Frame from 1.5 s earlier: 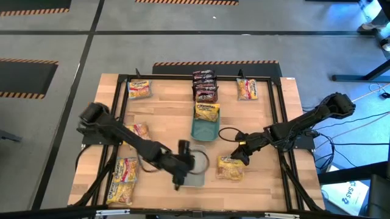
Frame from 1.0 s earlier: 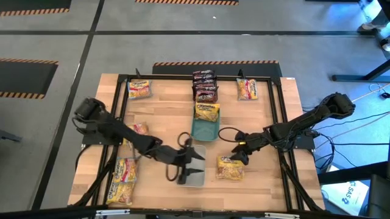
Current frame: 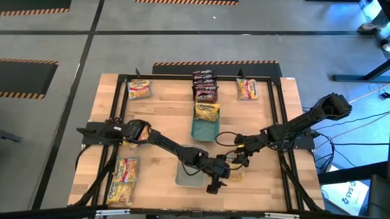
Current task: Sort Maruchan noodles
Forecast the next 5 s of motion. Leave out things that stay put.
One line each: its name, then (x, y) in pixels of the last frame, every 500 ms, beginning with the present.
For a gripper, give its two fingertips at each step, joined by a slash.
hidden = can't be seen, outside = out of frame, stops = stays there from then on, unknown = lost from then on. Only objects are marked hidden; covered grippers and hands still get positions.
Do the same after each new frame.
yellow Maruchan noodle pack: (230, 168) (232, 167) (234, 165) (235, 164) (231, 157) (220, 138) (211, 122) (208, 117) stops
robot's left gripper: (229, 177)/(227, 186) (229, 176)/(226, 185) (226, 171)/(224, 180) (226, 170)/(224, 179) (220, 165)/(218, 175) (198, 149)/(195, 158) (177, 125)/(178, 134) (176, 130)/(177, 140) stops
robot's right gripper: (232, 162)/(234, 153) (231, 162)/(234, 154) (232, 170)/(233, 164) (230, 165)/(230, 163) (229, 164)/(229, 161) (221, 150)/(221, 146) (208, 122)/(208, 118) (207, 122)/(207, 118) (207, 125)/(207, 121) (209, 121)/(209, 113) (207, 116)/(207, 107)

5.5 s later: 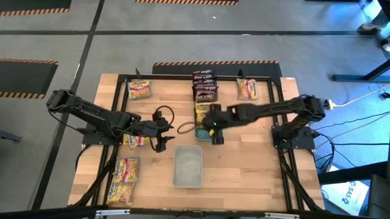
yellow Maruchan noodle pack: (132, 136) (132, 136) hidden (132, 136) hidden hidden (144, 130) (148, 131) (152, 130) stops
pink-striped Maruchan noodle pack: (138, 135) (138, 135) (138, 135) (138, 135) (138, 135) (138, 135) (146, 128) (154, 124) (158, 124) stops
robot's left gripper: (174, 128)/(175, 137) (150, 145)/(153, 152) (140, 154)/(144, 161) (142, 131)/(146, 138) (130, 135)/(134, 142) (122, 137)/(127, 144) (133, 132)/(136, 140) (152, 123)/(156, 130) (149, 127)/(153, 134) (148, 134)/(150, 143) (145, 136)/(145, 145)
robot's right gripper: (207, 131)/(206, 121) (205, 142)/(204, 132) (203, 142)/(202, 132) (202, 142)/(202, 132) (202, 142)/(202, 132) (202, 143)/(201, 133) (202, 145)/(201, 135) (201, 145)/(200, 135) stops

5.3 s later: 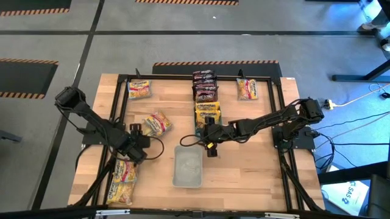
yellow Maruchan noodle pack: (152, 128) (153, 128) (155, 127) (159, 128) (162, 127) (164, 124) (171, 122) (179, 120) (188, 118) (201, 114) (207, 115)
pink-striped Maruchan noodle pack: (158, 123) (161, 119) (164, 114) (166, 115) stops
robot's left gripper: (143, 137)/(143, 145) (149, 132)/(150, 138) (153, 133)/(153, 133) (159, 138)/(159, 138) (161, 132)/(161, 132) (162, 124)/(162, 124) (163, 124)/(163, 124) (164, 121)/(165, 125) (165, 110)/(170, 118) (169, 98)/(174, 105) (169, 98)/(174, 105)
robot's right gripper: (197, 143)/(197, 133) (196, 143)/(195, 133) (195, 143)/(195, 133) (194, 144)/(194, 134) (187, 140)/(188, 129) (173, 135)/(174, 121) (167, 132)/(168, 122) (170, 130)/(170, 127) (190, 125)/(191, 121) (208, 121)/(209, 117) (212, 117)/(213, 114)

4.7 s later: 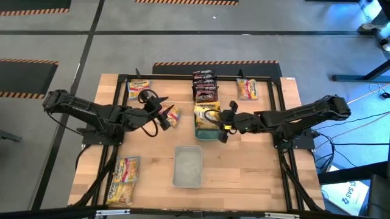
yellow Maruchan noodle pack: (207, 113) (207, 117) (207, 124) (206, 110) (202, 113) (198, 102) (197, 100) (195, 96) (196, 98) (199, 101) (200, 102)
robot's left gripper: (169, 97)/(174, 104) (169, 98)/(174, 105) (170, 96)/(176, 103) (174, 87)/(179, 95) (188, 103)/(186, 110) (192, 98)/(192, 106) (195, 101)/(194, 109) (194, 98)/(194, 103) (193, 97)/(193, 102) (197, 97)/(196, 101) (198, 96)/(197, 100)
robot's right gripper: (211, 120)/(212, 116) (212, 119)/(214, 116) (213, 130)/(214, 126) (211, 115)/(212, 112) (206, 117)/(206, 113) (200, 106)/(201, 102) (199, 105)/(199, 101) (200, 108)/(202, 99) (217, 111)/(221, 101) (214, 102)/(214, 102) (208, 100)/(206, 102)

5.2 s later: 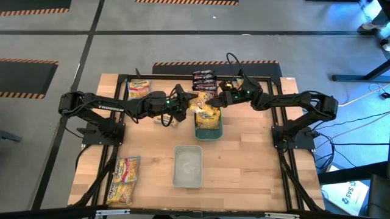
yellow Maruchan noodle pack: (200, 102) (201, 99) (202, 98) (205, 98) (210, 98) (215, 99) (213, 114) (209, 119) (209, 125) stops
robot's left gripper: (198, 96)/(198, 100) (198, 94)/(198, 99) (197, 93)/(196, 99) (194, 93)/(194, 98) (191, 94)/(191, 100) (183, 106)/(181, 114) stops
robot's right gripper: (205, 103)/(203, 105) (199, 104)/(198, 105) (199, 105)/(198, 105) (206, 100)/(205, 100) (216, 97)/(215, 96) (217, 111)/(217, 107) (217, 123)/(217, 118) (217, 126)/(215, 121) (217, 130)/(216, 126) (218, 129)/(216, 120) (221, 132)/(220, 121)

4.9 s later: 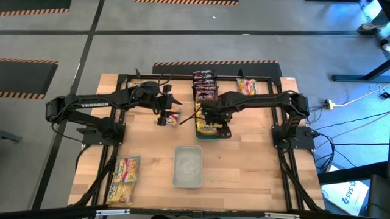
pink-striped Maruchan noodle pack: (126, 170) (126, 170) (126, 170) (126, 170) (126, 170) (126, 170) (126, 164) (128, 154) (130, 153) (131, 151) (132, 150)
robot's left gripper: (182, 105)/(181, 112) (182, 119)/(181, 126) (170, 144)/(170, 152) (136, 176)/(137, 182) (123, 183)/(125, 189) (121, 190)/(123, 196) (126, 188)/(128, 194) (133, 149)/(137, 155) (119, 181)/(122, 187) (117, 183)/(123, 187) (122, 178)/(127, 183)
robot's right gripper: (220, 132)/(219, 121) (222, 135)/(221, 123) (218, 145)/(217, 133) (219, 154)/(220, 142) (218, 145)/(222, 134) (217, 143)/(221, 132) (217, 144)/(221, 133) (214, 145)/(218, 133) (209, 148)/(213, 137) (208, 151)/(211, 139) (209, 152)/(211, 140)

